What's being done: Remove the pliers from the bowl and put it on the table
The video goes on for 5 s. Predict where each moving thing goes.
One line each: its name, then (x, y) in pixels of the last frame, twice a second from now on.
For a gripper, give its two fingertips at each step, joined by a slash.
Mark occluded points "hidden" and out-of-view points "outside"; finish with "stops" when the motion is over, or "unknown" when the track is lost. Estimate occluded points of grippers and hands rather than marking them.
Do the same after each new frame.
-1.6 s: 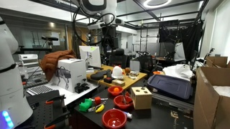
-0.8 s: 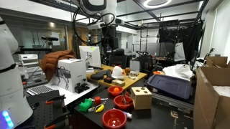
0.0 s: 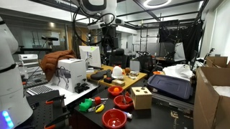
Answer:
gripper: (114, 56)/(106, 54) (114, 56)/(106, 54) (113, 58)/(106, 56) (115, 66)/(108, 63) (113, 75)/(106, 71) (112, 81)/(106, 76) (114, 85)/(107, 81) (122, 87)/(114, 84) (125, 92)/(116, 89) (123, 94)/(114, 91) (123, 96)/(114, 94)

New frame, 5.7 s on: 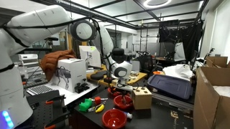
gripper: (122, 98)/(113, 96) (121, 99)/(112, 98) (123, 97)/(114, 96) (125, 98)/(117, 98) (125, 99)/(116, 99) (125, 99)/(117, 100) (126, 99)/(118, 101) (127, 99)/(120, 101) (127, 100)/(119, 102) (125, 102)/(119, 104) (123, 103)/(122, 104)

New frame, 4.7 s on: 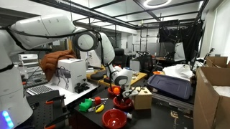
dark-handled pliers: (125, 101) (124, 101) (124, 101) (125, 96) (126, 91) (121, 89) (113, 88) (104, 90) (97, 93) (98, 95) (99, 98)
gripper: (124, 103)/(120, 104) (123, 103)/(122, 104) (124, 102)/(122, 102) (127, 97)/(125, 97) (126, 93)/(124, 93) (122, 89)/(120, 89) (113, 90)/(111, 89) (101, 92)/(99, 92) (95, 95)/(93, 94) (98, 98)/(96, 97) (103, 99)/(101, 98)

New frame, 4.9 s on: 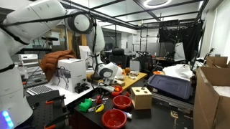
dark-handled pliers: (99, 97) (101, 99) (101, 102) (101, 103) stops
gripper: (102, 99)/(100, 98) (106, 98)/(104, 98) (107, 102)/(105, 101) (107, 104)/(105, 103) (109, 104)/(107, 103) (106, 100)/(104, 100) (108, 96)/(102, 95) (107, 91)/(99, 89) (109, 84)/(101, 81) (111, 76)/(103, 74) (113, 68)/(105, 66)

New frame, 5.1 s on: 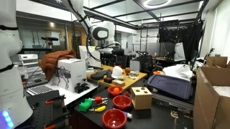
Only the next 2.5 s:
gripper: (113, 66)/(104, 64) (111, 58)/(102, 57) (112, 51)/(104, 51) (112, 47)/(105, 47) stops

